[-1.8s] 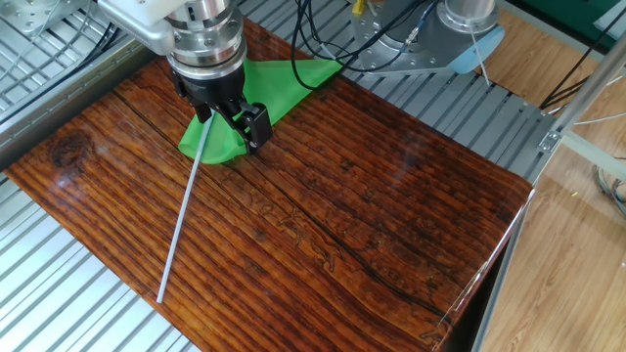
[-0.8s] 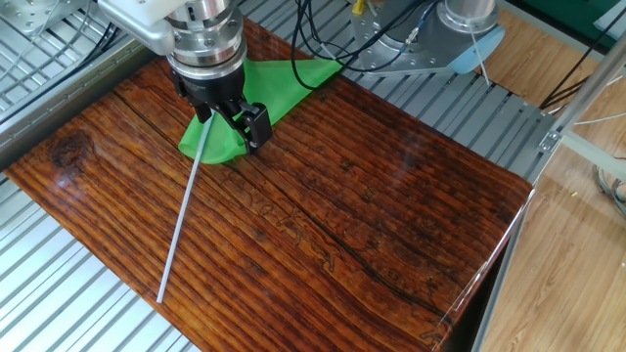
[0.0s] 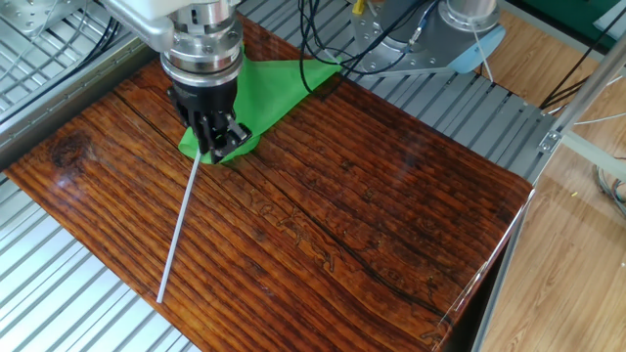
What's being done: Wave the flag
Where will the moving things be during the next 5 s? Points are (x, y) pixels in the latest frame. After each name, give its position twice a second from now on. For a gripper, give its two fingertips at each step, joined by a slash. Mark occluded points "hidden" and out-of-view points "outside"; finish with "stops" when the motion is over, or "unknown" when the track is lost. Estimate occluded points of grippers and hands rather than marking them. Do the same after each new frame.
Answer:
gripper: (211, 154)/(211, 153) (199, 165)/(198, 165) (197, 160)/(196, 160) (189, 162)/(188, 162) (193, 164)/(192, 164) (198, 152)/(197, 151) (204, 154)/(193, 149) (201, 162)/(178, 155) (204, 165)/(166, 153) (211, 167)/(164, 151) (203, 171)/(176, 162)

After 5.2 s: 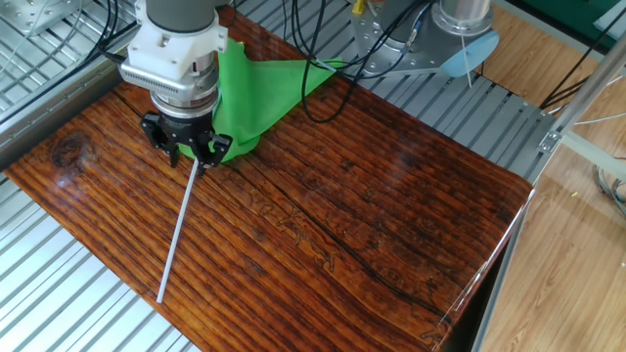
gripper: (201, 172)/(176, 164) (198, 177)/(170, 168) (200, 184)/(172, 176) (198, 191)/(170, 183) (196, 195)/(169, 188) (193, 196)/(170, 190) (193, 198)/(169, 192) (194, 200)/(173, 194) (194, 200)/(175, 196) (191, 201)/(175, 197) (189, 204)/(177, 200)

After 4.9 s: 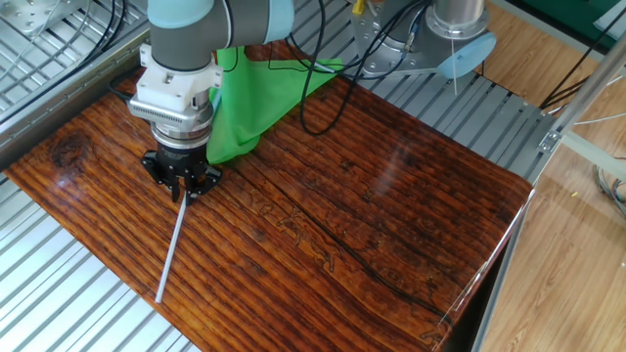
green flag with white pole: (230, 125) (229, 125) (228, 122) (227, 114) (225, 106) (233, 99) (254, 94) (232, 97) (203, 88) (194, 81) (214, 82)
gripper: (190, 203)/(176, 200) (190, 205)/(176, 202) (191, 204)/(183, 201) (187, 195)/(186, 195) (188, 181)/(187, 180) (180, 174)/(179, 174) (222, 178)/(222, 177) (191, 170)/(190, 170) (144, 166)/(143, 166) (138, 155)/(137, 155) (192, 158)/(191, 158)

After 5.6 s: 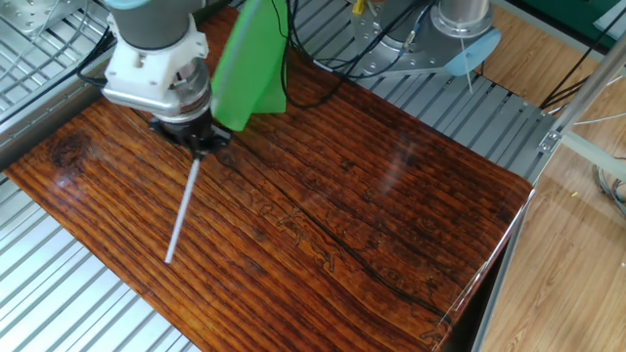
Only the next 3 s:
green flag with white pole: (238, 84) (216, 81) (188, 78) (204, 81) (221, 84) (227, 86) (227, 87)
gripper: (199, 156)/(198, 156) (159, 153)/(158, 152) (130, 148)/(129, 148) (161, 154)/(160, 154) (183, 160)/(183, 160) stops

